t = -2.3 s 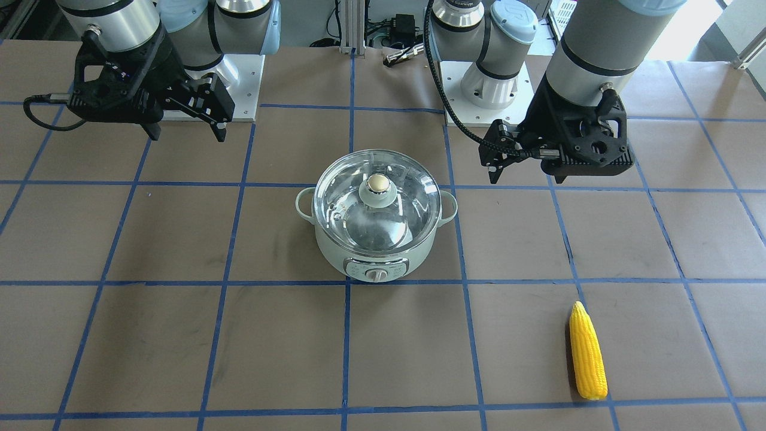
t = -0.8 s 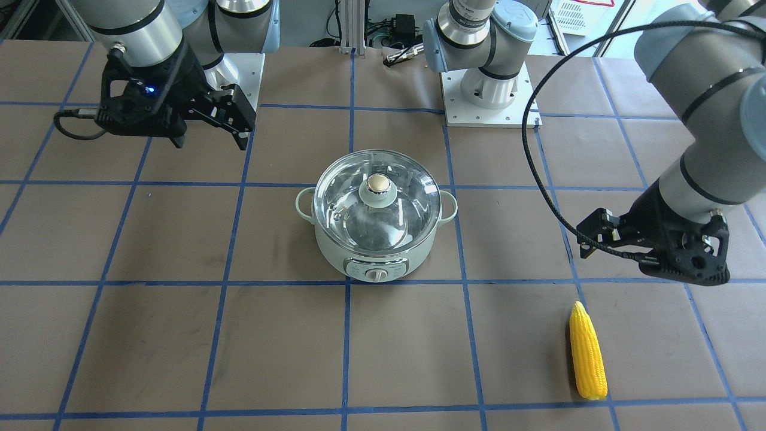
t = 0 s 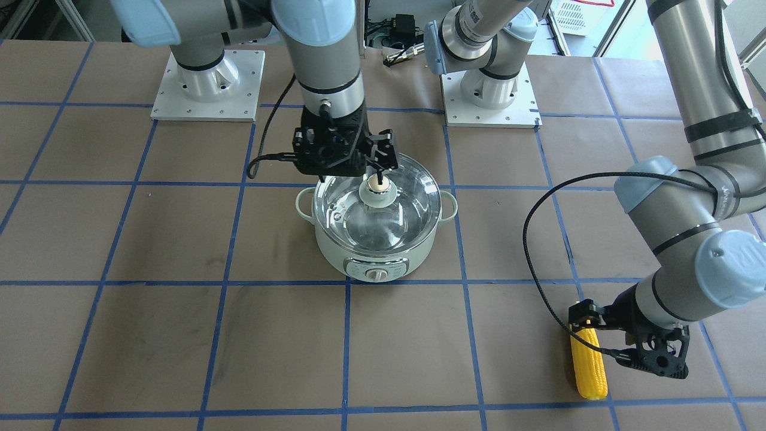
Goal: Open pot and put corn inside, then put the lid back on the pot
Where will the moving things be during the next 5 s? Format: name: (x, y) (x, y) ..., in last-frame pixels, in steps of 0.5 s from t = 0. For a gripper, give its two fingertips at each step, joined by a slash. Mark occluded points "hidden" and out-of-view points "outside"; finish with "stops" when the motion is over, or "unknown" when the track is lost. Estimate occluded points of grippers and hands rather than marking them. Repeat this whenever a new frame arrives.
glass pot lid with knob: (377, 200) (377, 200) (377, 200) (377, 200) (375, 199) (360, 193) (344, 186) (286, 161) (212, 129) stops
yellow corn cob: (586, 352) (586, 352) (587, 352) (590, 346) (591, 335) (573, 289) (555, 243) (503, 215) (440, 194) (419, 201) (397, 208)
robot's left gripper: (621, 351)/(573, 339) (616, 365)/(569, 351) (609, 366)/(566, 352) (597, 361)/(575, 355) (615, 335)/(590, 330) (617, 291)/(598, 289) (575, 248)/(556, 247) (517, 221)/(497, 221) (447, 200)/(428, 201) (408, 193)/(391, 193) (391, 206)/(375, 205)
robot's right gripper: (397, 184)/(346, 181) (413, 182)/(364, 181) (401, 191)/(354, 190) (395, 195)/(354, 193) (393, 196)/(363, 194) (392, 196)/(366, 194) (377, 184)/(350, 183) (283, 145)/(251, 142) (222, 114)/(189, 111) stops

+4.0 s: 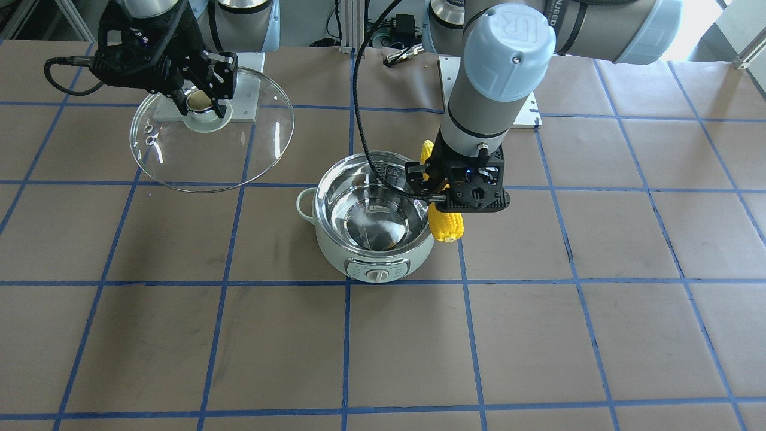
glass pot lid with knob: (212, 129) (211, 128) (210, 127) (209, 126) (209, 126) (210, 126) (211, 126) (212, 127) (265, 140) (317, 163) (364, 188)
yellow corn cob: (440, 194) (419, 201) (398, 208) (378, 215) (378, 217) stops
robot's left gripper: (448, 201)/(430, 201) (409, 193)/(392, 193) (392, 205)/(375, 205) (385, 207)/(369, 207) (394, 206)/(363, 206) (414, 193)/(367, 192) (481, 195)/(428, 196) (539, 200)/(481, 200) (545, 194)/(486, 193) stops
robot's right gripper: (222, 114)/(190, 111) (218, 110)/(185, 107) (218, 110)/(185, 107) (219, 110)/(186, 107) (219, 110)/(186, 107) (219, 110)/(186, 107) (219, 111)/(186, 108) (219, 111)/(187, 108) (264, 121)/(233, 117) (379, 164)/(351, 161) (397, 183)/(371, 179)

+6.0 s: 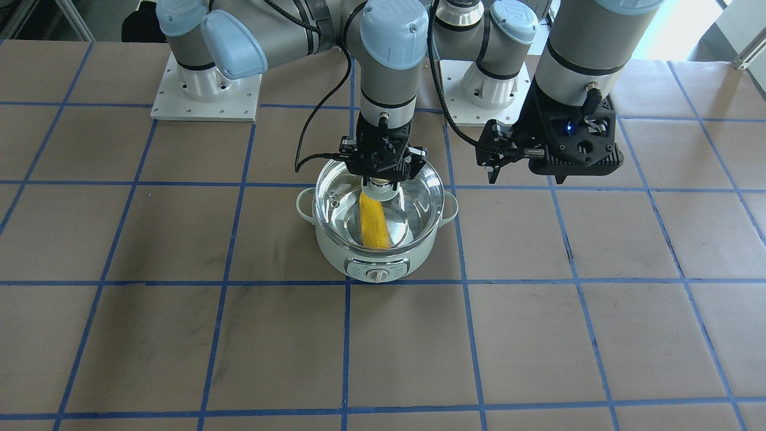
robot's left gripper: (554, 179)/(493, 179) (566, 178)/(506, 178) (573, 175)/(513, 176) stops

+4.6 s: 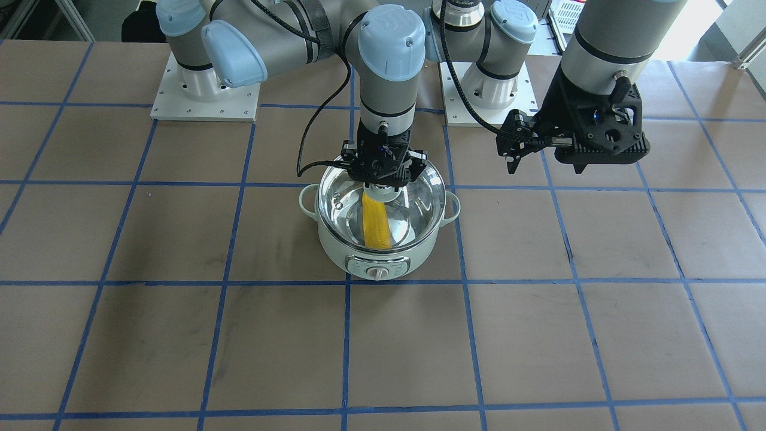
robot's right gripper: (394, 192)/(369, 187) (394, 192)/(369, 188) (394, 193)/(368, 189) (404, 192)/(358, 184) (399, 192)/(365, 186) (394, 192)/(369, 187) (394, 192)/(369, 187) (393, 192)/(368, 188) (395, 193)/(365, 188) (400, 189)/(352, 180) (340, 164)/(287, 156)

